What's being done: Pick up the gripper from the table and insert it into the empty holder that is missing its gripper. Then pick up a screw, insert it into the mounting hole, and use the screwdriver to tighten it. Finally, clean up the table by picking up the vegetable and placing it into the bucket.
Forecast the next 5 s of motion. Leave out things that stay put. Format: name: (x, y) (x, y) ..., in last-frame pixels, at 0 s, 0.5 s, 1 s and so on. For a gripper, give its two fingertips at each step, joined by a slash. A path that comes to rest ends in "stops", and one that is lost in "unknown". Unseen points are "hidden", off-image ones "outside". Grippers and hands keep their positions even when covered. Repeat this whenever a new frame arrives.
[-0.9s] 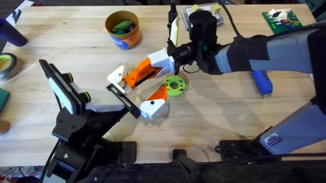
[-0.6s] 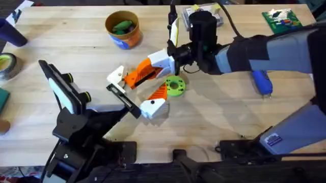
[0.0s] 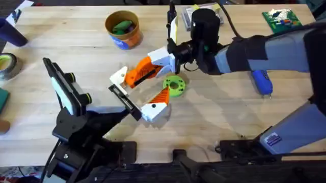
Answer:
orange gripper finger with black pad: (139, 77) (139, 76) (139, 76) (141, 71) (138, 72) (135, 73) (133, 74) (131, 76) (134, 77) (137, 78) (140, 79)
robot's left gripper: (148, 70)/(169, 88) (149, 70)/(169, 88) (149, 70)/(169, 88) (152, 72)/(171, 92) (149, 71)/(169, 89) (146, 69)/(167, 86) (146, 69)/(167, 86) (146, 67)/(167, 85) (146, 69)/(167, 86) (151, 72)/(171, 91) (155, 75)/(174, 96)
robot's right gripper: (139, 72)/(139, 72) (138, 71)/(138, 71) (138, 69)/(138, 69) (142, 63)/(142, 63) (137, 66)/(137, 66) (128, 71)/(128, 71) (128, 70)/(128, 70) (125, 67)/(126, 68) (122, 64)/(128, 74) (118, 64)/(129, 79) (133, 53)/(141, 71)

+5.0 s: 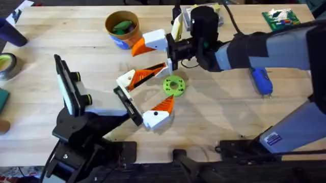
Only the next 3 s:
robot's right gripper: (133, 53)/(141, 71) (141, 51)/(147, 70) (142, 41)/(150, 65) (157, 69)/(167, 82) (148, 70)/(152, 79) (149, 75)/(149, 75) (147, 73)/(147, 73)

